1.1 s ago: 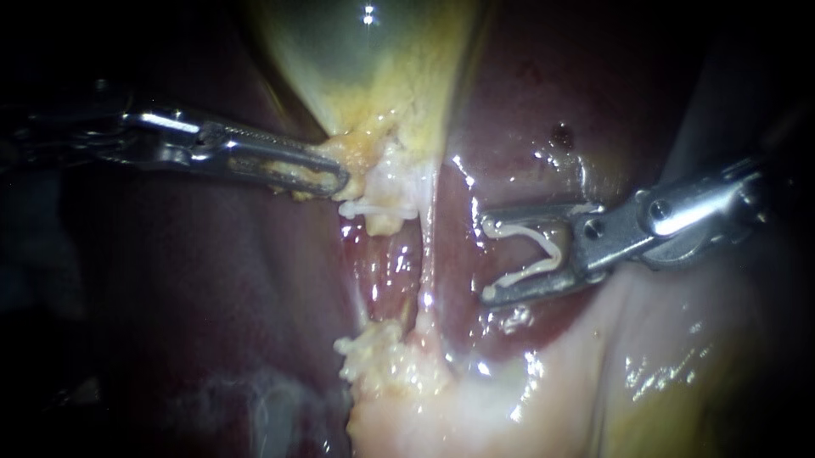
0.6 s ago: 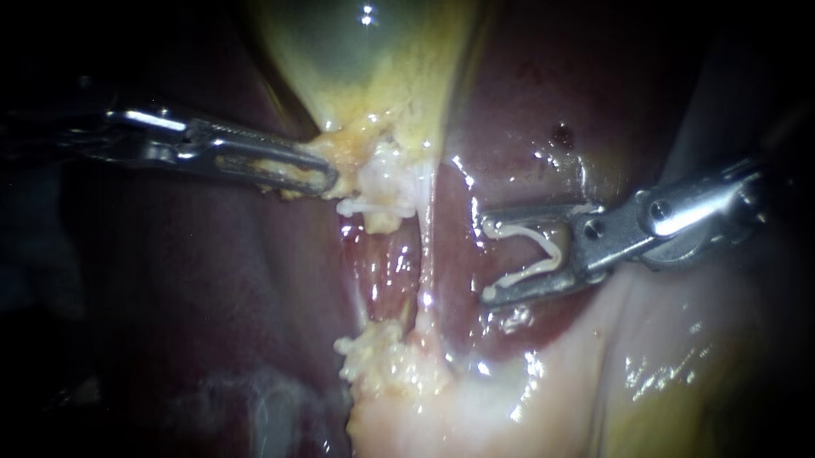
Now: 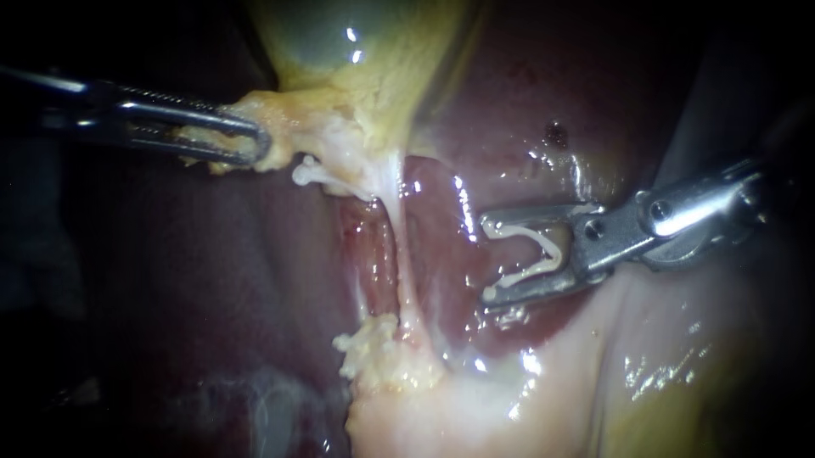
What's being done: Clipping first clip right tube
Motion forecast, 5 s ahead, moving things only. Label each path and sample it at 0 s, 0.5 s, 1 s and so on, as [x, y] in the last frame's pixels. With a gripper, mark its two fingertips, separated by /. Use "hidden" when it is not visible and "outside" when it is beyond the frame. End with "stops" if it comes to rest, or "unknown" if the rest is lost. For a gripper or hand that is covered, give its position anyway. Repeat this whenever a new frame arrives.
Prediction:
white surgical clip: [522, 256] [495, 271] [469, 286] [437, 295] [410, 300] [395, 302] [380, 304] stops
thin pink tube: [401, 252] [402, 252] [402, 252] [394, 251] [384, 250] [378, 249] [371, 248] [369, 248] [379, 248] [390, 248] [394, 248]
right gripper: [483, 219]/[484, 303] [459, 236]/[457, 314] [436, 254]/[429, 326] [411, 264]/[398, 331] [388, 269]/[372, 334] [371, 272]/[356, 335] [355, 274]/[339, 337] [350, 277]/[336, 336] [359, 278]/[337, 333] stops

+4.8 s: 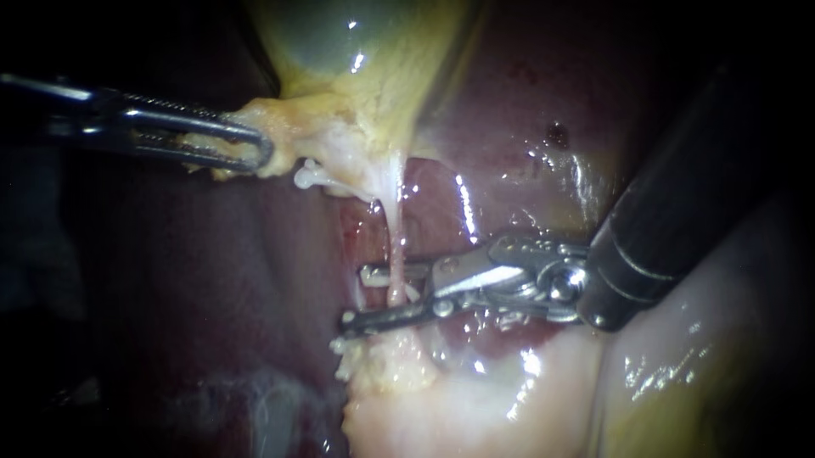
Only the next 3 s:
white surgical clip: [381, 298] [376, 307] [360, 333] [355, 345] [352, 343] [355, 345] [363, 342]
thin pink tube: [395, 247] [392, 249] [378, 257] [374, 262] [373, 263] [376, 263] [382, 262]
right gripper: [360, 271]/[341, 327] [354, 281]/[335, 337] [335, 309]/[319, 364] [331, 321]/[315, 378] [326, 319]/[309, 377] [321, 329]/[316, 365] [327, 335]/[325, 350]

